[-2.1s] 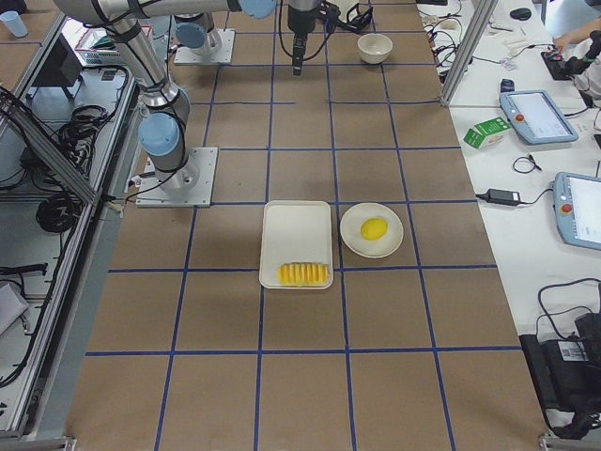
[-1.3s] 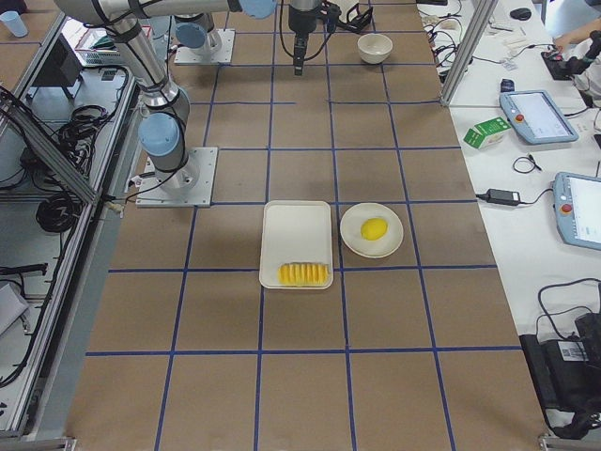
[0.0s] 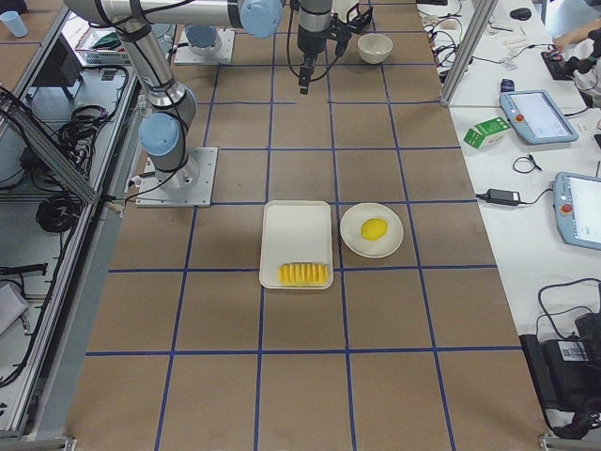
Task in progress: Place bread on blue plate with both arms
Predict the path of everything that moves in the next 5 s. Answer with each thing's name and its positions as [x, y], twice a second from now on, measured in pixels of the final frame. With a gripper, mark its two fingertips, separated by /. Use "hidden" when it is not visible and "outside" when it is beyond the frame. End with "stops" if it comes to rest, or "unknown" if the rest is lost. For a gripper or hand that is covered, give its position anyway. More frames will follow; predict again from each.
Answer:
ridged yellow bread: [303, 274] [303, 274] [303, 274] [303, 274] [303, 274] [303, 274] [303, 274] [303, 264] [303, 252] [304, 232] [307, 195]
robot's right gripper: [310, 75]/[304, 94] [313, 97]/[307, 118] [314, 123]/[309, 146] [315, 175]/[311, 202] [320, 224]/[318, 252] [315, 248]/[312, 276] [313, 258]/[310, 285] [309, 263]/[307, 283] [305, 266]/[305, 272] [312, 226]/[311, 230] [319, 163]/[319, 166]

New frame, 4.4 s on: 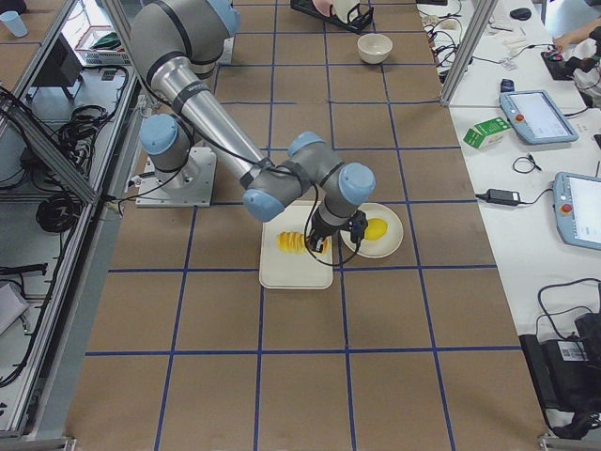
ridged yellow bread: [303, 243] [306, 206] [309, 168] [313, 135] [322, 118] [328, 104] [331, 94] [333, 91] [333, 95] stops
robot's left gripper: outside outside [327, 15]/[327, 15] [325, 58]/[325, 58] [321, 75]/[321, 75] [321, 74]/[324, 76] [328, 38]/[341, 44] outside/[331, 2] outside stops
robot's right gripper: [309, 243]/[308, 247] [318, 180]/[318, 182] [318, 145]/[317, 147] [318, 133]/[317, 136] [325, 112]/[325, 114] [335, 100]/[335, 102] [338, 88]/[337, 89] [334, 88]/[334, 90] [336, 92]/[336, 94] [338, 83]/[338, 98] [343, 75]/[343, 91]

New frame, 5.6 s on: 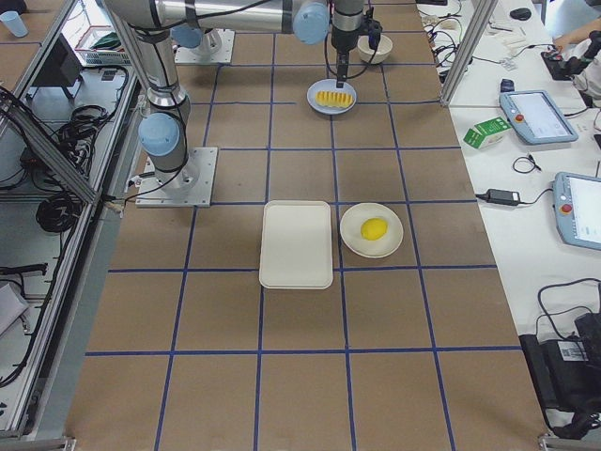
robot's right gripper: [341, 68]/[340, 87] [321, 61]/[319, 80] stops

